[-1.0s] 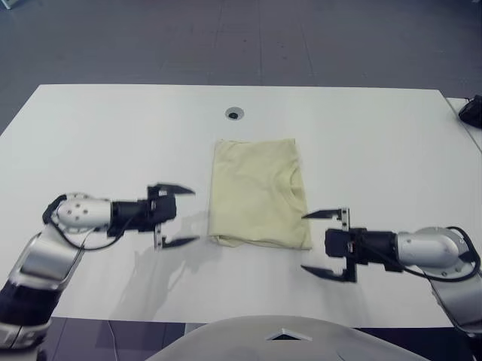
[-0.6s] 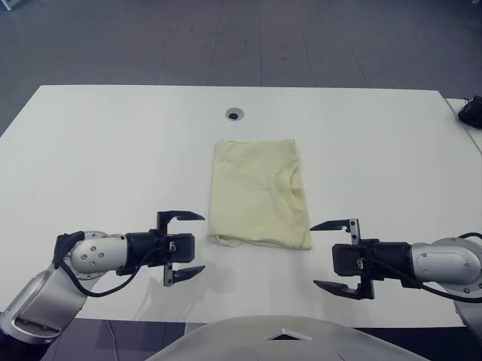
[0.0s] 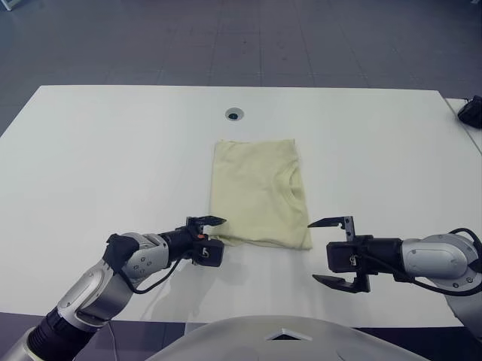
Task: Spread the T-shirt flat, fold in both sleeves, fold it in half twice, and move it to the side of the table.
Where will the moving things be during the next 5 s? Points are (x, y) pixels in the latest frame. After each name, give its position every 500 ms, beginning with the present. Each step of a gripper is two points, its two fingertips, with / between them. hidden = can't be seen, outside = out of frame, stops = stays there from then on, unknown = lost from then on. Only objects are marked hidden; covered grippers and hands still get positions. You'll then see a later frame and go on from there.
pale yellow T-shirt: (258, 195) (258, 195) (258, 196) (258, 197) (258, 200) (261, 218) (262, 202) (260, 189) (258, 182) stops
left gripper: (227, 220)/(216, 242) (225, 231)/(221, 240) (227, 237)/(224, 240) (227, 240)/(225, 243) (229, 246)/(226, 249) (225, 263)/(223, 268) (221, 211)/(220, 217) (222, 169)/(222, 175) (226, 145)/(227, 151) (229, 135)/(233, 148) (228, 122)/(238, 150)
right gripper: (307, 226)/(312, 275) (303, 224)/(309, 269) (297, 221)/(304, 256) (295, 229)/(301, 248) (297, 240)/(302, 247) (305, 264)/(309, 272) (309, 212)/(309, 222) (303, 174)/(300, 183) (297, 154)/(293, 161) (288, 149)/(283, 160) (275, 140)/(266, 165)

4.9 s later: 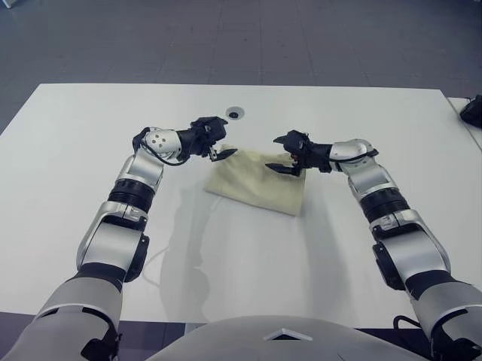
pale yellow T-shirt: (258, 180) (256, 173) (275, 194) (294, 214) (313, 208) (335, 200) (366, 206) (397, 212) (395, 210) stops
left gripper: (227, 122)/(237, 149) (228, 124)/(243, 156) (211, 116)/(232, 147) (194, 108)/(220, 137) (195, 108)/(222, 136) (193, 112)/(222, 137) (158, 117)/(199, 129) (123, 122)/(176, 122) (131, 117)/(183, 118) (139, 113)/(189, 114) (139, 113)/(189, 114)
right gripper: (273, 141)/(265, 164) (283, 137)/(270, 168) (280, 149)/(265, 184) (276, 161)/(261, 199) (302, 166)/(279, 192) (335, 163)/(301, 175) (363, 134)/(318, 139) (391, 105)/(334, 103) (383, 116)/(331, 115) (376, 126)/(328, 128) (374, 127)/(326, 128)

